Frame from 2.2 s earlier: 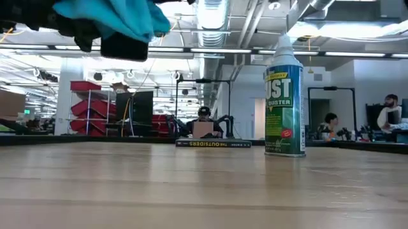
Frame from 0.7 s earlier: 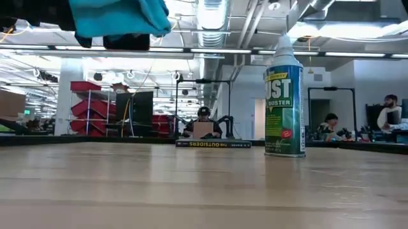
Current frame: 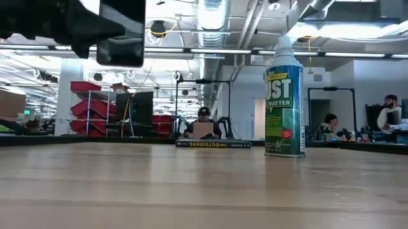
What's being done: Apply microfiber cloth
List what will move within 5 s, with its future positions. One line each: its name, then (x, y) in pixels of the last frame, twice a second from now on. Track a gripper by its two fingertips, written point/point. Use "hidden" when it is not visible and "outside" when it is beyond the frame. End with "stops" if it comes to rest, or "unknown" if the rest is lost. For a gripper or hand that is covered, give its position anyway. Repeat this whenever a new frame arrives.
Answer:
blue microfiber cloth: hidden (268, 2) (265, 13) (210, 41) (212, 76) (225, 101) (220, 96) (241, 144) (237, 146) (223, 160) (223, 160)
smartphone in pink case: (122, 27) (116, 17) (115, 13) (115, 17) (113, 17) (112, 17) (112, 17) (112, 17) (112, 17) (112, 20) (123, 26)
air duster spray can: (285, 99) (285, 99) (285, 99) (285, 99) (302, 96) (320, 94) stops
left gripper: (125, 30)/(122, 32) (119, 19)/(116, 22) (118, 14)/(115, 18) (118, 19)/(116, 23) (117, 20)/(115, 23) (116, 19)/(113, 22) (116, 19)/(113, 22) (115, 19)/(113, 22) (115, 19)/(113, 22) (116, 20)/(113, 23) (121, 31)/(120, 27)
right gripper: outside outside outside (215, 0)/(215, 3) (233, 30)/(233, 33) (249, 54)/(249, 59) (251, 40)/(251, 45) (273, 66)/(269, 73) (270, 46)/(257, 71) (251, 4)/(226, 52) (252, 0)/(229, 29)

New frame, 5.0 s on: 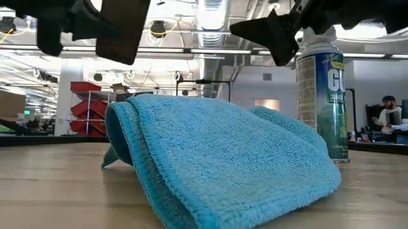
smartphone in pink case: (123, 26) (140, 22) (138, 5) (152, 1) hidden hidden hidden hidden hidden hidden hidden
left gripper: (121, 31)/(120, 27) (136, 31)/(138, 19) outside outside outside outside outside outside outside outside outside
right gripper: (252, 0)/(229, 29) (252, 0)/(234, 4) (231, 0)/(216, 10) (211, 0)/(195, 2) (182, 0)/(166, 0) (163, 0)/(149, 0) (163, 0)/(150, 0) (163, 0)/(151, 0) (167, 0)/(154, 0) (160, 0)/(145, 0) (150, 0)/(137, 0)

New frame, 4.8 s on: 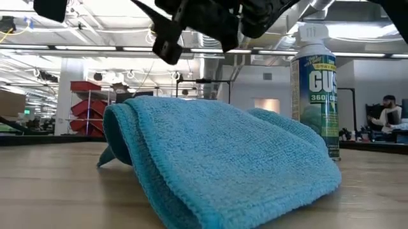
right gripper: (147, 0)/(129, 0) (155, 0)/(142, 2) (159, 0)/(146, 4) outside outside outside outside outside (186, 0)/(171, 6) (181, 0)/(166, 3) (176, 0)/(160, 1)

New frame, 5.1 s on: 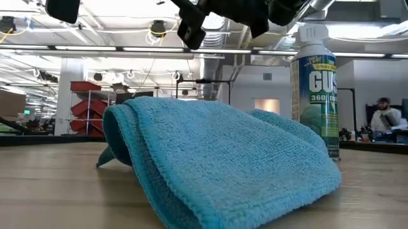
smartphone in pink case: hidden hidden hidden hidden hidden hidden hidden (169, 2) hidden hidden (314, 4)
right gripper: (175, 0)/(159, 0) outside outside outside outside outside outside (178, 0)/(177, 0) outside outside (317, 2)/(320, 3)

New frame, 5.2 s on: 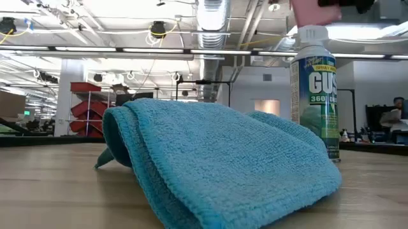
smartphone in pink case: (314, 4) (326, 5) (331, 11) (326, 24) (330, 42) (342, 56) (361, 68) (367, 64) (336, 52) (295, 59) (269, 65)
air duster spray can: (315, 95) (315, 95) (319, 94) (334, 91) (337, 91) (337, 91) (337, 91) (331, 90) (303, 88) (294, 87) (294, 87)
left gripper: outside outside outside (214, 1)/(207, 0) (211, 0)/(205, 0) outside (204, 1)/(198, 0) (203, 1)/(197, 0) (201, 0)/(194, 0) outside outside
right gripper: (317, 2)/(320, 3) (330, 2)/(331, 4) (337, 15)/(339, 17) (335, 20)/(337, 22) (342, 43)/(343, 45) (352, 62)/(352, 64) (367, 80)/(367, 78) (372, 72)/(372, 70) (338, 60)/(339, 58) (300, 65)/(301, 64) (274, 75)/(277, 72)

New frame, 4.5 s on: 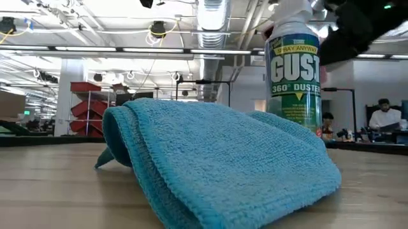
smartphone in pink case: (295, 59) (269, 65) (256, 67) (264, 63) (271, 59) (271, 59) (271, 59) (271, 59) (271, 60) (273, 62) (279, 63)
left gripper: outside outside outside outside (263, 14)/(252, 11) (272, 0)/(258, 0) (277, 9)/(265, 9) (276, 14)/(267, 16) (278, 19)/(270, 23) (278, 20)/(271, 25) (271, 11)/(265, 15)
right gripper: (300, 65)/(301, 64) (274, 75)/(277, 72) (262, 79)/(265, 76) (269, 74)/(272, 72) (276, 69)/(279, 67) (276, 69)/(279, 67) (276, 69)/(279, 67) (276, 69)/(279, 68) (276, 71)/(279, 69) (278, 72)/(280, 71) (284, 74)/(287, 73)

